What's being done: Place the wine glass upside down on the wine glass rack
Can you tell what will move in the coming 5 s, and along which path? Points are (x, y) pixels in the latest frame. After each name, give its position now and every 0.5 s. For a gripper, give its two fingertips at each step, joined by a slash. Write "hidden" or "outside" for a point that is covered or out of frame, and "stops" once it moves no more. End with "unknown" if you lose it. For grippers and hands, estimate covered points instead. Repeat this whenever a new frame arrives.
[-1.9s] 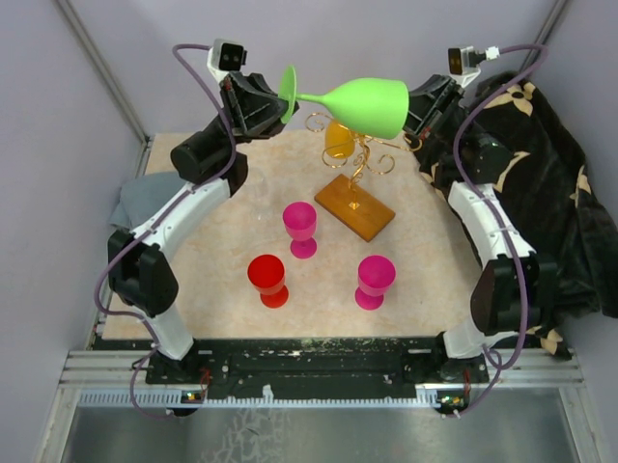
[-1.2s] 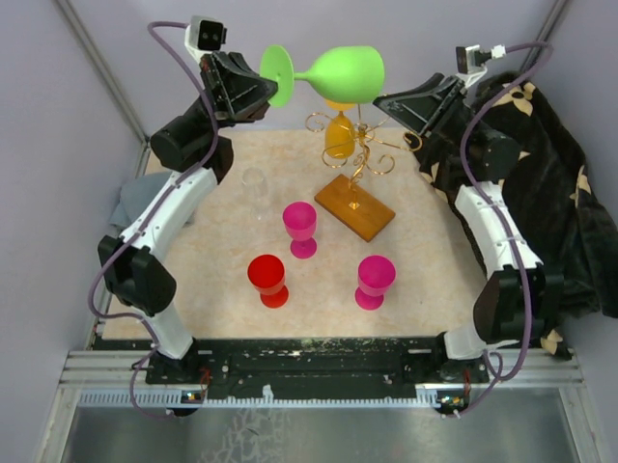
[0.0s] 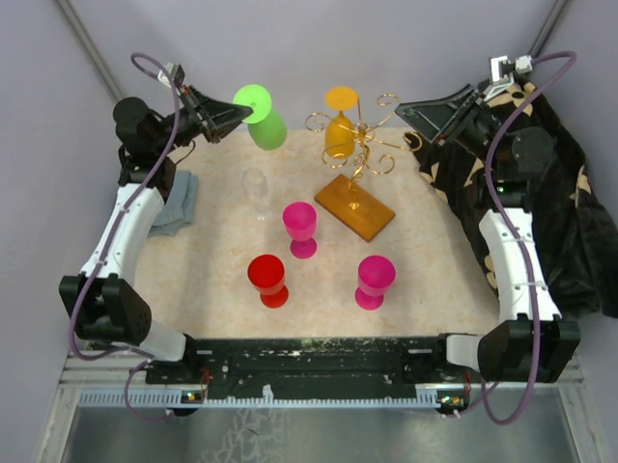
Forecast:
green wine glass: (263, 120) (292, 149) (313, 145) (323, 144) (325, 138) (322, 137) (315, 137) (311, 143) (311, 148) stops
robot's left gripper: (250, 109)/(250, 109) (286, 134)/(286, 134) (311, 129)/(311, 129) (319, 127)/(319, 127) (322, 123)/(322, 123) (322, 117)/(322, 117) (311, 117)/(311, 117) (307, 124)/(307, 124) (307, 133)/(308, 130) (303, 135)/(304, 126) (245, 136)/(249, 129)
robot's right gripper: (397, 106)/(399, 104) (397, 106)/(399, 105) (397, 107)/(399, 106) (396, 108)/(399, 107) (396, 108)/(399, 107) (397, 108)/(399, 107) (397, 109)/(399, 108) (397, 109)/(399, 109) (397, 110)/(399, 109) (396, 112)/(398, 112) (395, 117)/(398, 117)

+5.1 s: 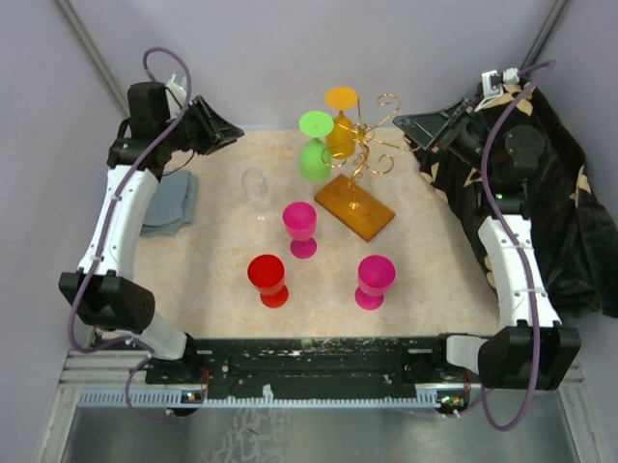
clear wine glass: (257, 193) (257, 193) (257, 193) (260, 192) (261, 190) (255, 172) (266, 126) (276, 81) (285, 86) (291, 97) (295, 98)
robot's left gripper: (237, 138)/(243, 133) (235, 174)/(244, 173) (238, 179)/(247, 178) (244, 178)/(247, 178) (246, 177)/(246, 177) (225, 156)/(225, 156) (228, 95)/(228, 95) (239, 76)/(239, 76) (256, 89)/(256, 89) (270, 96)/(270, 96) (271, 96)/(271, 96)
robot's right gripper: (395, 117)/(398, 117) (394, 117)/(397, 118) (394, 118)/(397, 118) (394, 118)/(397, 119) (394, 118)/(397, 119) (394, 119)/(397, 120) (394, 120)/(397, 121) (393, 120)/(396, 121) (382, 106)/(380, 108) (361, 98)/(353, 100) (358, 94)/(348, 96)

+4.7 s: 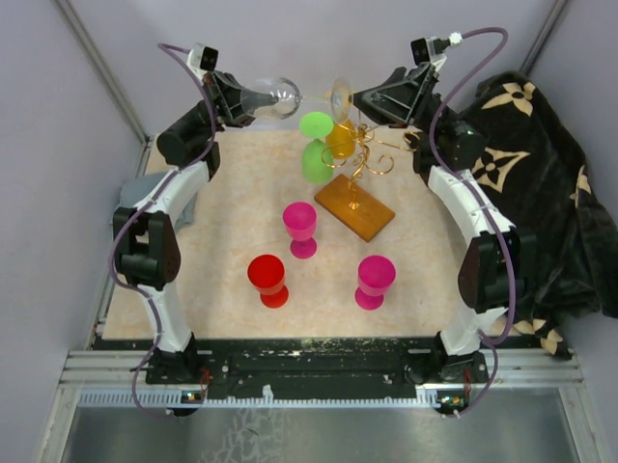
clear wine glass: (295, 98) (295, 98) (293, 98) (322, 82) (350, 62) (379, 56) (378, 78) (374, 97) (374, 110) (384, 108) (394, 107)
robot's left gripper: (271, 96)/(271, 96) (271, 96)/(271, 96) (271, 95)/(271, 95) (267, 102)/(259, 98) (258, 104)/(252, 101) (259, 107)/(253, 104) (258, 109)/(253, 106) stops
robot's right gripper: (360, 95)/(350, 96) (352, 97)/(343, 98) (339, 102)/(339, 102) (343, 97)/(343, 97) (374, 61)/(374, 61) (389, 52)/(389, 52) (384, 74)/(384, 74) (379, 93)/(379, 93) (379, 103)/(379, 103) (393, 100)/(393, 100) (400, 95)/(400, 95)

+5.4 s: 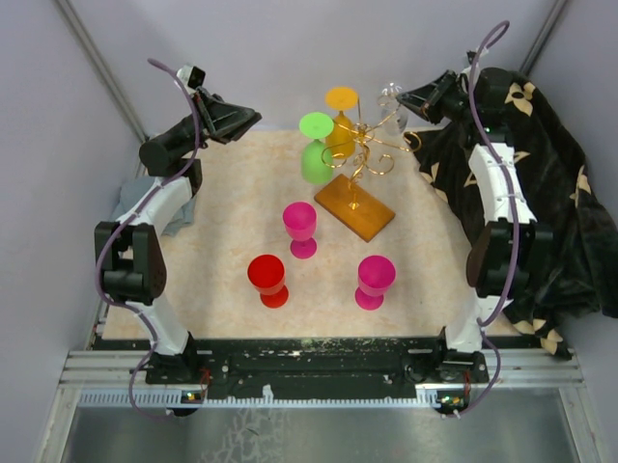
clear wine glass: (392, 109) (384, 108) (389, 118) (390, 118) (386, 118) (385, 118) stops
pink wine glass: (300, 228) (300, 228) (300, 228) (300, 228) (300, 228) (300, 228) (300, 228) (300, 228) (300, 228) (300, 228) (282, 198)
robot's left gripper: (259, 113)/(254, 111) (259, 114)/(254, 111) (259, 114)/(254, 111) (260, 115)/(255, 113) (260, 116)/(255, 113) (262, 119)/(258, 116) (266, 128)/(265, 125) (282, 189)/(288, 188) (281, 211)/(287, 211) (284, 217)/(289, 217) (282, 217)/(282, 217)
robot's right gripper: (397, 98)/(397, 98) (389, 95)/(389, 95) (388, 90)/(390, 94) (390, 89)/(394, 94) (393, 90)/(397, 95) (400, 99)/(405, 105) (416, 99)/(421, 105) (421, 114)/(427, 119) (420, 120)/(426, 124) stops

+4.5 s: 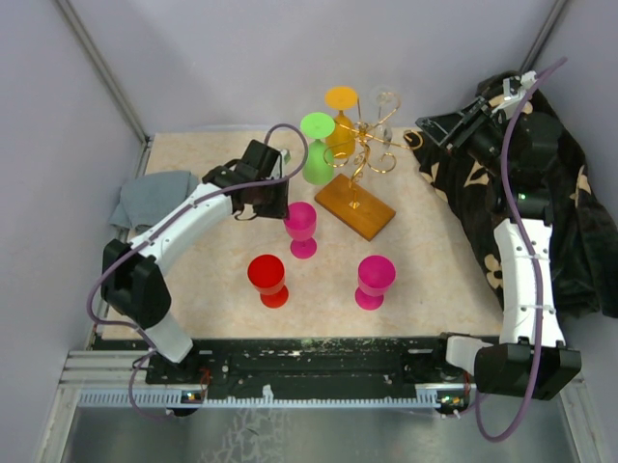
pink wine glass: (300, 228) (281, 196) (261, 165) (288, 123) (315, 81) (305, 97) (298, 111) (291, 107) (284, 102) (287, 102) (293, 104)
robot's left gripper: (284, 217)/(289, 218) (281, 216)/(281, 216) (244, 165)/(244, 165) (223, 90)/(223, 90) (273, 74)/(273, 74) (272, 88)/(272, 88) (280, 101)/(280, 101) (272, 100)/(272, 100) (273, 95)/(273, 95) (275, 98)/(275, 98) (279, 99)/(279, 99)
robot's right gripper: (420, 120)/(425, 124) (419, 121)/(425, 126) (420, 121)/(425, 126) (419, 123)/(424, 127) (418, 120)/(423, 123) (410, 114)/(411, 117) (400, 101)/(395, 101) (377, 101)/(367, 102) (359, 101)/(347, 102) (355, 102)/(342, 102) (345, 106)/(345, 106)

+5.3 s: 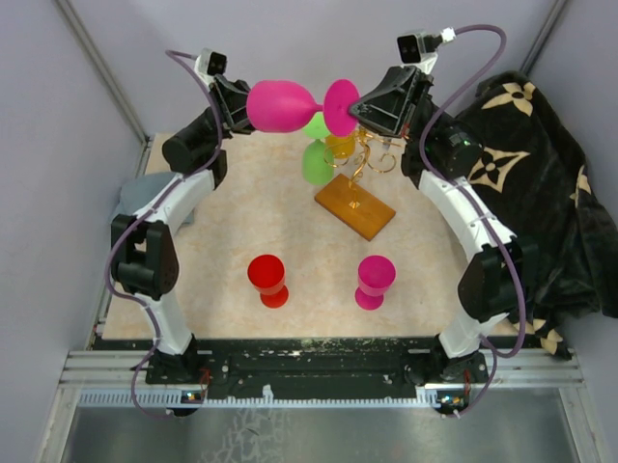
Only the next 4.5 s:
pink wine glass: (298, 106) (335, 82) (385, 75) (419, 86) (419, 115) (408, 126) (400, 134) (406, 146) (410, 149) (412, 147)
robot's left gripper: (281, 101)/(272, 99) (258, 103)/(247, 100) (258, 110)/(248, 108) (257, 115)/(248, 114) (258, 118)/(250, 117) stops
robot's right gripper: (347, 107)/(347, 107) (375, 87)/(375, 87) (406, 62)/(406, 62) (426, 81)/(426, 81) (419, 112)/(419, 112) (410, 120)/(410, 120) (405, 125)/(405, 125) (414, 137)/(414, 137) (420, 138)/(420, 138) (420, 135)/(420, 135)

